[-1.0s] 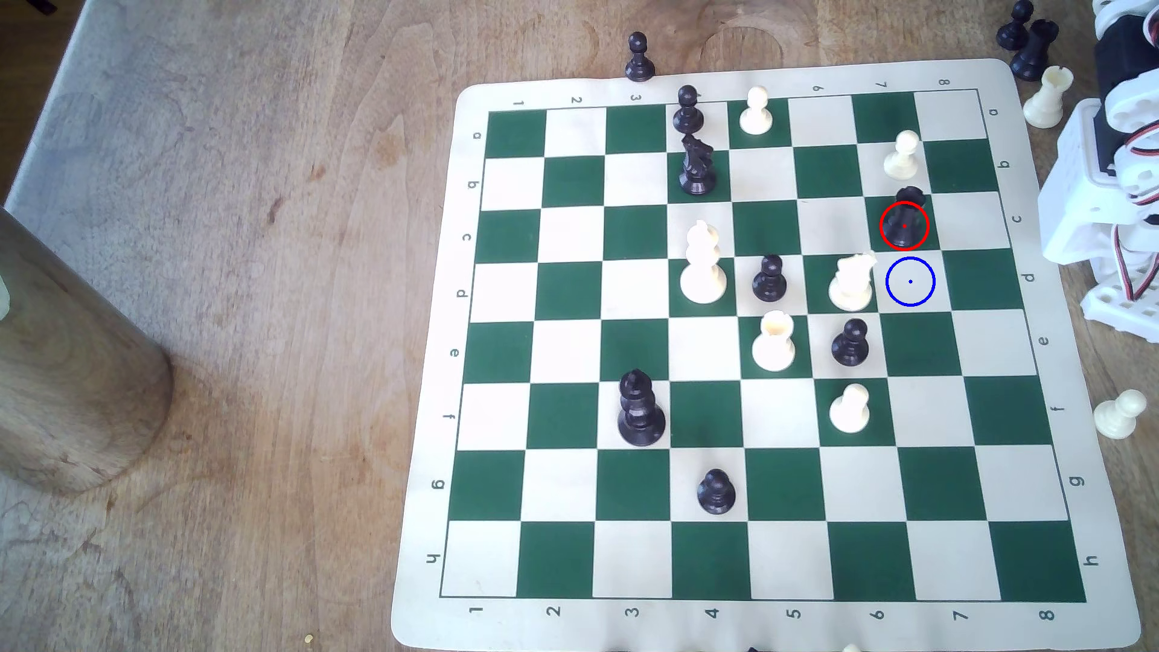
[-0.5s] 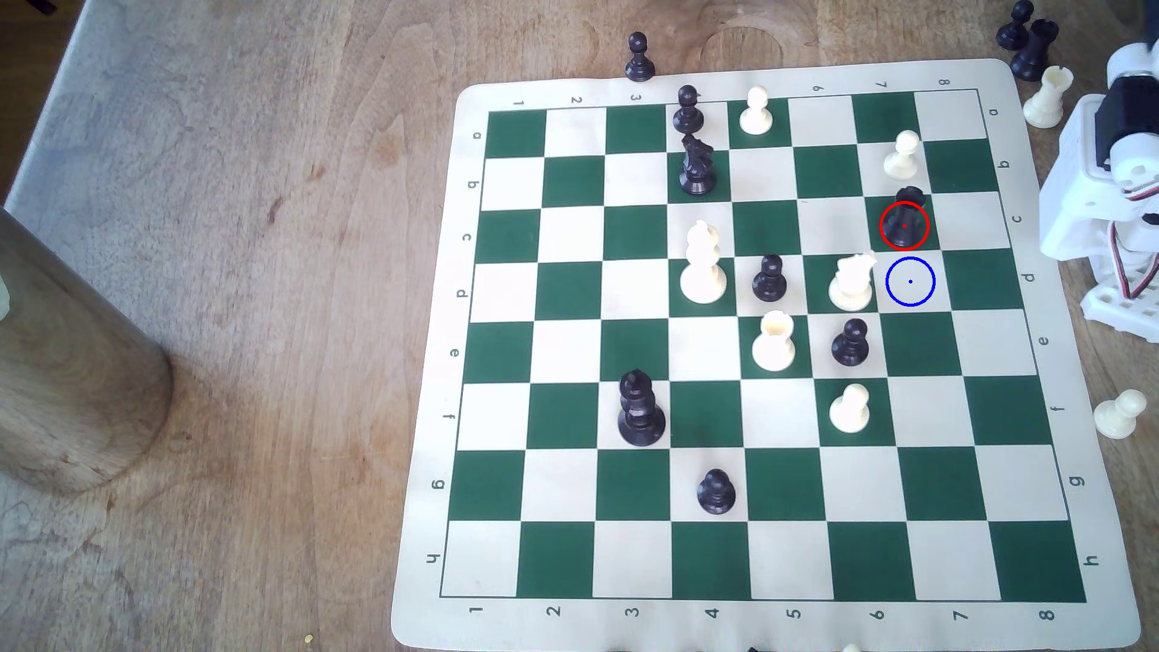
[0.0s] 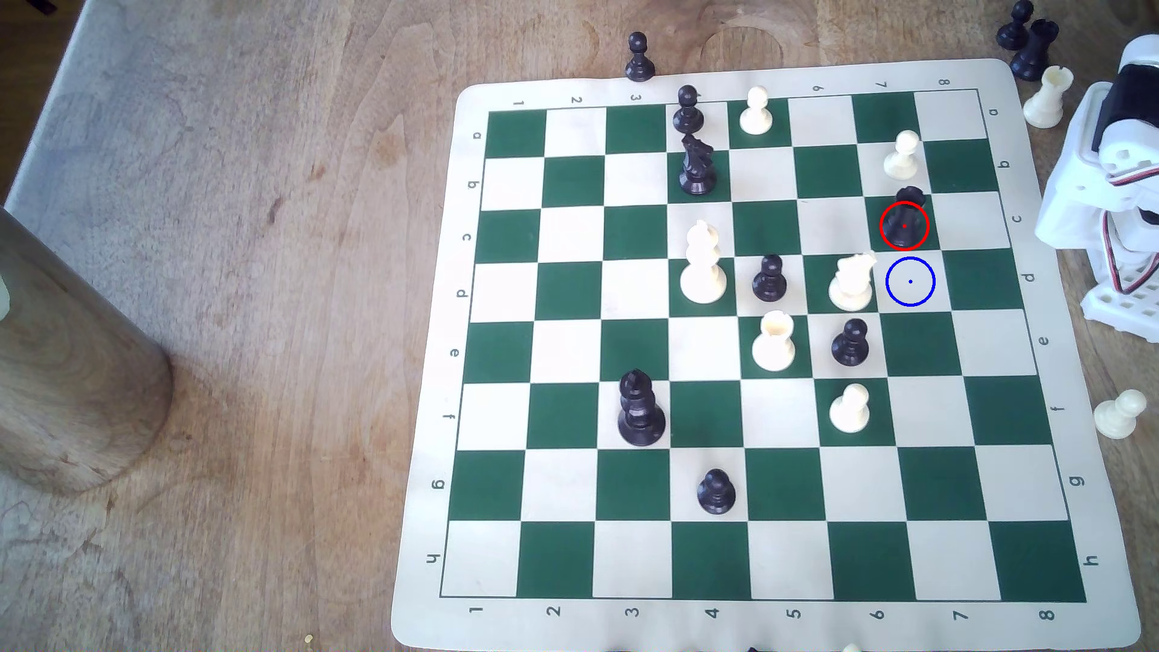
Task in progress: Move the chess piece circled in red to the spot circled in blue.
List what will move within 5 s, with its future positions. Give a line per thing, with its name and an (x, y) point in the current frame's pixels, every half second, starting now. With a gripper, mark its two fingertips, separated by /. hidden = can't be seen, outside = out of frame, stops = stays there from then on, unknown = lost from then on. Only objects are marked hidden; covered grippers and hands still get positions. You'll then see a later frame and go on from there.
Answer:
black chess piece: (905, 217) (905, 217) (905, 217) (905, 217) (905, 217) (905, 218) (909, 217) (929, 220) (915, 262) (914, 275) (913, 275)
gripper: outside (980, 92)/(982, 84) (945, 147)/(953, 135) (910, 182)/(935, 147) (888, 203)/(910, 175) (884, 213)/(905, 185) (882, 217)/(889, 208) (918, 221)/(924, 212) (892, 275)/(895, 265) (901, 295)/(904, 285) (898, 291)/(900, 281)

